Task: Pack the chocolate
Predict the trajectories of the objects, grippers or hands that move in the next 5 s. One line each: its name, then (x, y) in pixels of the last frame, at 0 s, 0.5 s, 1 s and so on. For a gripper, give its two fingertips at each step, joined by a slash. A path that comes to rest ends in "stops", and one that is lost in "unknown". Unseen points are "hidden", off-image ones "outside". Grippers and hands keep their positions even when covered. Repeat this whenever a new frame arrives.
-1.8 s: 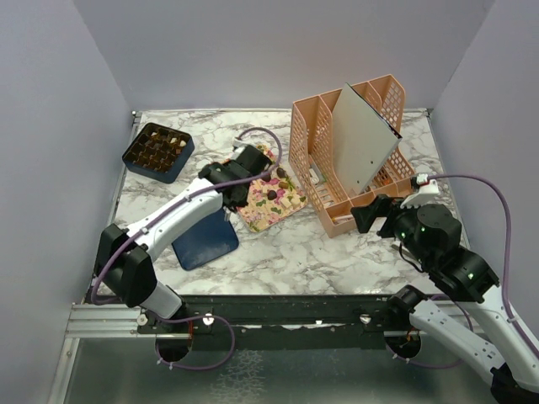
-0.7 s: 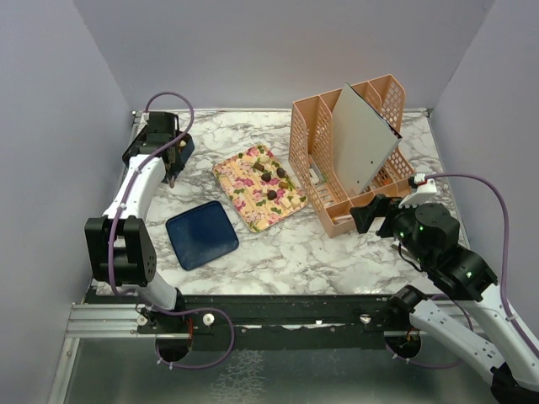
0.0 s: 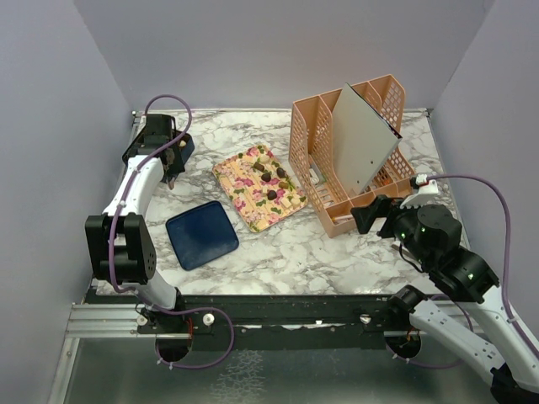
robot's left gripper: (165, 173)/(176, 170) (193, 167)/(204, 166) (238, 191)/(249, 193) (245, 204)/(257, 208) (246, 207)/(257, 210) (246, 208)/(255, 211) (243, 207)/(250, 209) (211, 178)/(218, 179) (166, 168)/(173, 167) (163, 169)/(169, 168) (161, 168)/(170, 167)

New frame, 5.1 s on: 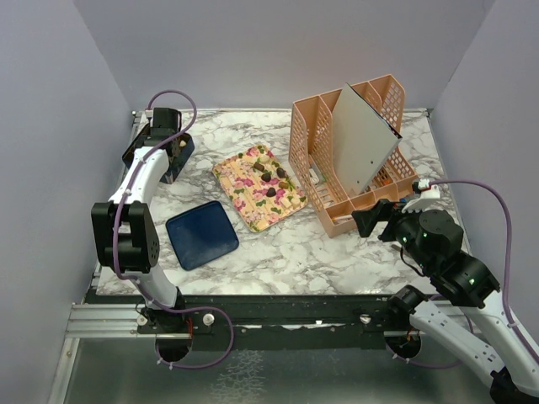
robot's left gripper: (161, 168)/(170, 167) (161, 166)/(170, 164) (196, 168)/(206, 168) (224, 185)/(234, 188) (236, 182)/(247, 187) (238, 182)/(249, 186) (238, 182)/(249, 187) (236, 184)/(244, 187) (225, 175)/(234, 177) (175, 158)/(184, 158) (148, 162)/(157, 160)

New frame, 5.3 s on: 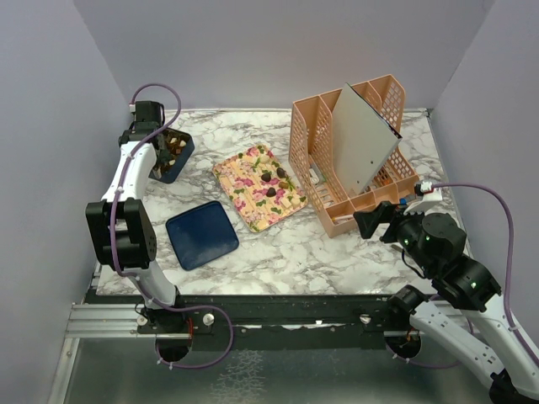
robot's left gripper: (148, 164)/(158, 162) (147, 165)/(158, 162) (147, 164)/(160, 161) (166, 159)/(178, 156) (222, 176)/(233, 179) (236, 198)/(246, 204) (243, 200)/(253, 206) (245, 202)/(255, 209) (245, 205)/(255, 211) (245, 205)/(252, 210) (237, 201)/(244, 205)

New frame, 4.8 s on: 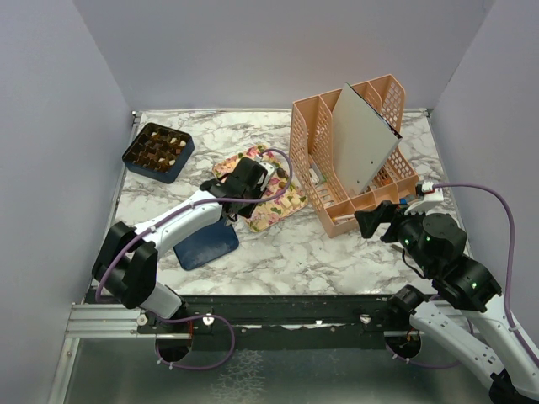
robot's left gripper: (242, 204)/(249, 209) (228, 187)/(236, 190) (172, 160)/(181, 160) (148, 161)/(156, 159) (141, 164)/(149, 162) (139, 163)/(152, 160) (159, 151)/(170, 148) (217, 171)/(227, 172) (236, 196)/(247, 200) (255, 218)/(265, 225) (256, 220)/(267, 229)

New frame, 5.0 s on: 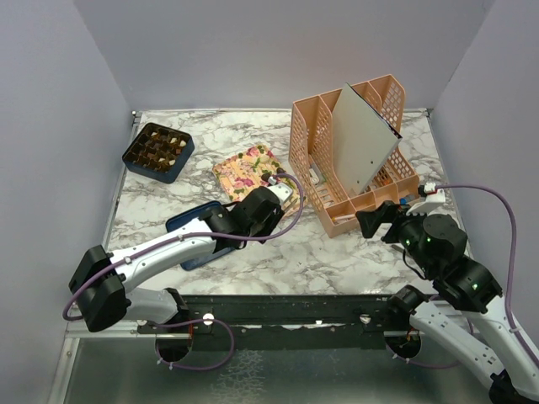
robot's left gripper: (256, 220)/(267, 229) (256, 222)/(267, 230) (255, 221)/(266, 229) (255, 220)/(266, 228) (257, 220)/(264, 226) (234, 203)/(242, 206) (188, 187)/(197, 187) (161, 183)/(171, 181) (161, 179)/(171, 177) (162, 183)/(172, 180) (162, 185)/(173, 182)

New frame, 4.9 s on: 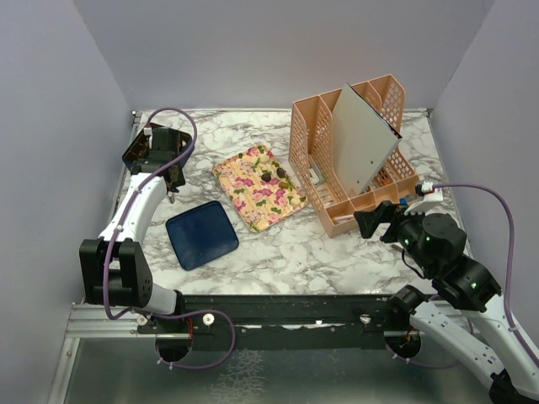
robot's left gripper: (162, 185)/(173, 182) (161, 185)/(174, 182) (163, 183)/(176, 180) (196, 180)/(209, 179) (250, 201)/(260, 205) (262, 212)/(272, 218) (266, 214)/(277, 221) (266, 217)/(276, 224) (265, 216)/(272, 221) (254, 197)/(262, 200) (198, 179)/(206, 180)

